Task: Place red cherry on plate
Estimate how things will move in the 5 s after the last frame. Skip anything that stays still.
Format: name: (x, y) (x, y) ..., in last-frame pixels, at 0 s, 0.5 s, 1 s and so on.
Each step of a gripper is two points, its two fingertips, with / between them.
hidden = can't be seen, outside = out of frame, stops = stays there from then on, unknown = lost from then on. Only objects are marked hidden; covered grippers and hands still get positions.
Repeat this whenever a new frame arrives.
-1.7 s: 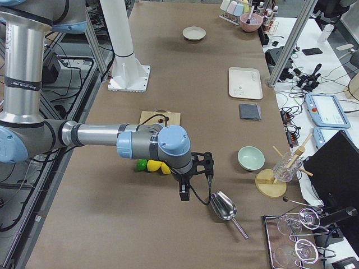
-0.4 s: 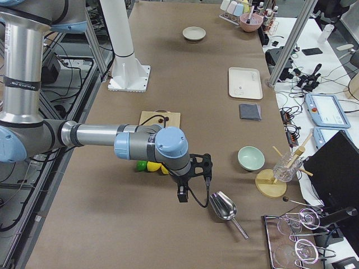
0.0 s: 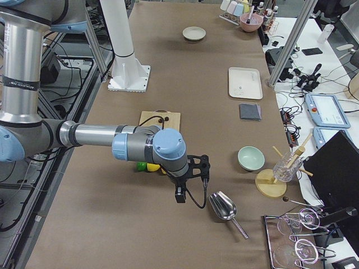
round cream plate: (194, 33) (194, 33) (194, 33) (194, 33) (194, 33) (193, 33) (193, 32) (199, 30) (205, 28) (207, 37) (206, 48)
robot's left gripper: (201, 4)/(199, 5) (202, 10)/(200, 11) (202, 21)/(200, 24) (201, 27)/(199, 29) (199, 29)/(197, 31) (196, 30)/(195, 31) (194, 30)/(194, 30) (195, 30)/(195, 30) (205, 26)/(205, 26) (209, 30)/(209, 30) (202, 44)/(202, 45)

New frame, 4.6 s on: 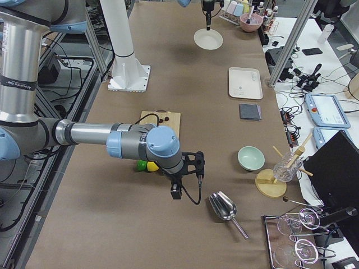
round cream plate: (208, 39) (205, 51) (202, 64) (198, 75) stops
robot's left gripper: (207, 33)/(207, 33) (200, 49)/(200, 49) (197, 61)/(197, 61) (197, 68)/(197, 68) (197, 67)/(197, 69) (199, 52)/(199, 56) (203, 26)/(202, 29) (201, 7)/(199, 9) outside/(198, 1) outside outside

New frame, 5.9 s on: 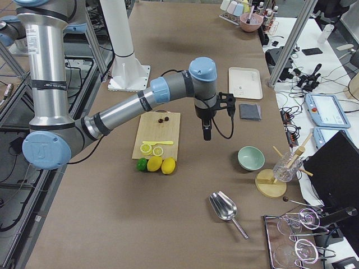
pair of dark red cherries: (164, 120) (164, 120) (164, 120) (164, 120) (164, 120) (164, 120) (164, 118) (164, 114) (177, 89) (190, 64) (195, 56)
robot's right gripper: (206, 122)/(207, 139) (190, 86)/(192, 100) (176, 91)/(179, 102) (167, 101)/(170, 111) (166, 113)/(169, 124) (164, 115)/(166, 123) (163, 119)/(164, 120) (165, 114)/(165, 115) (170, 88)/(171, 88) (191, 61)/(191, 61) (195, 57)/(195, 57)

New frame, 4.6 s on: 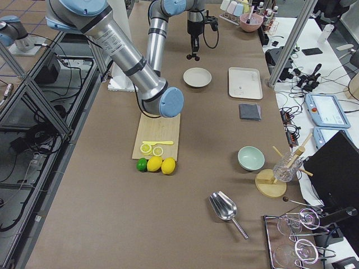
pair of dark red cherries: (193, 57) (195, 58) (194, 64) (194, 70) (198, 74) (199, 76) stops
robot's right gripper: (194, 58)/(194, 58) (193, 58)/(193, 58) (189, 64)/(189, 64) (195, 70)/(195, 70) (199, 75)/(199, 75) (199, 77)/(199, 77) (201, 70)/(201, 74) (201, 60)/(203, 68) (215, 77)/(220, 87) (222, 108)/(230, 120) (221, 124)/(230, 139)

